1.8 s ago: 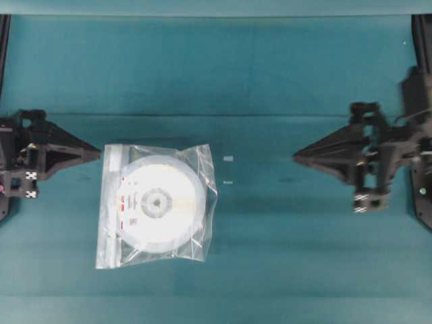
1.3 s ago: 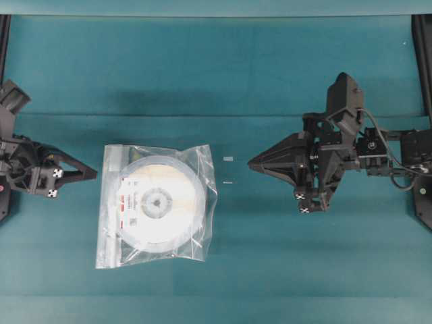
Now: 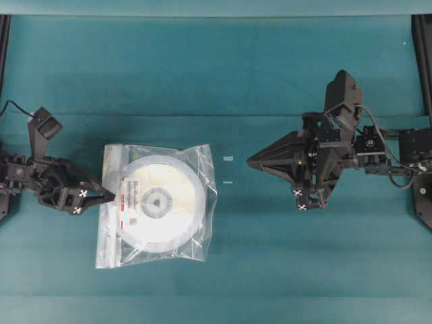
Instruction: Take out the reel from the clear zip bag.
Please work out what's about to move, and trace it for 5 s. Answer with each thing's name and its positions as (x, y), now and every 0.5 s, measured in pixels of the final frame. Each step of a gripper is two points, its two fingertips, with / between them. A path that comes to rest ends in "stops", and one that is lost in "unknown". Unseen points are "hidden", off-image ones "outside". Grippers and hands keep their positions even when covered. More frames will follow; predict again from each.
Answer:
robot's left gripper: (102, 184)/(114, 201) (107, 184)/(114, 192) (111, 187)/(112, 188) stops
robot's right gripper: (253, 160)/(253, 159) (253, 161)/(253, 160) (253, 173)/(257, 167) (218, 192)/(239, 176) (203, 200)/(226, 186) (194, 201)/(218, 189) (180, 200)/(205, 190) (187, 198)/(212, 190) (190, 202)/(215, 194) (185, 205)/(211, 197) (182, 202)/(203, 197)

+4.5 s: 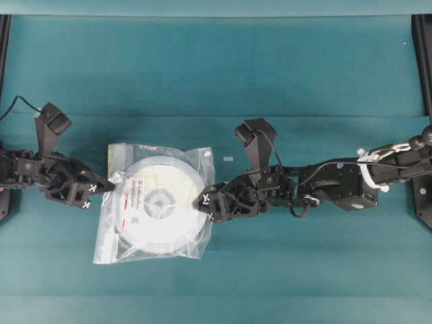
white component reel: (159, 205) (157, 205) (157, 205) (176, 202) (201, 199) (231, 196) (254, 193) (269, 192) (283, 191) (286, 191) (287, 191)
clear zip bag: (156, 203) (155, 203) (156, 203) (159, 204) (161, 204) (162, 204) (162, 203) (163, 203) (163, 203) (167, 201) (166, 199)
robot's right gripper: (185, 205)/(211, 197) (181, 203)/(203, 197) (192, 194)/(199, 193) (209, 190)/(211, 189) (245, 188)/(247, 188) (273, 185)/(275, 185) (298, 181)/(299, 181) (321, 180)/(322, 180) (327, 180)/(329, 180) (327, 180)/(329, 180) (314, 182)/(340, 179)

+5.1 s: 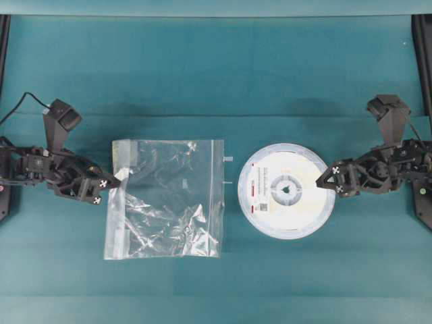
robot's left gripper: (119, 181)/(120, 182) (116, 178)/(123, 185) (109, 174)/(125, 192) (109, 172)/(118, 199) (99, 156)/(100, 193) (86, 147)/(82, 190) (81, 144)/(76, 189) stops
robot's right gripper: (313, 183)/(339, 179) (312, 181)/(336, 175) (313, 179)/(332, 166) (317, 174)/(326, 147) (339, 175)/(339, 137) (357, 175)/(352, 129) (365, 174)/(359, 126) stops

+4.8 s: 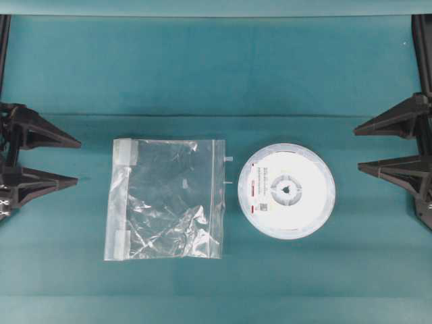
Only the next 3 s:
robot's left gripper: (81, 144)/(76, 188) (81, 144)/(76, 188) (70, 137)/(63, 184) (56, 132)/(49, 181) stops
robot's right gripper: (365, 174)/(359, 126) (365, 174)/(359, 126) (370, 175)/(363, 126) (384, 166)/(378, 115) stops

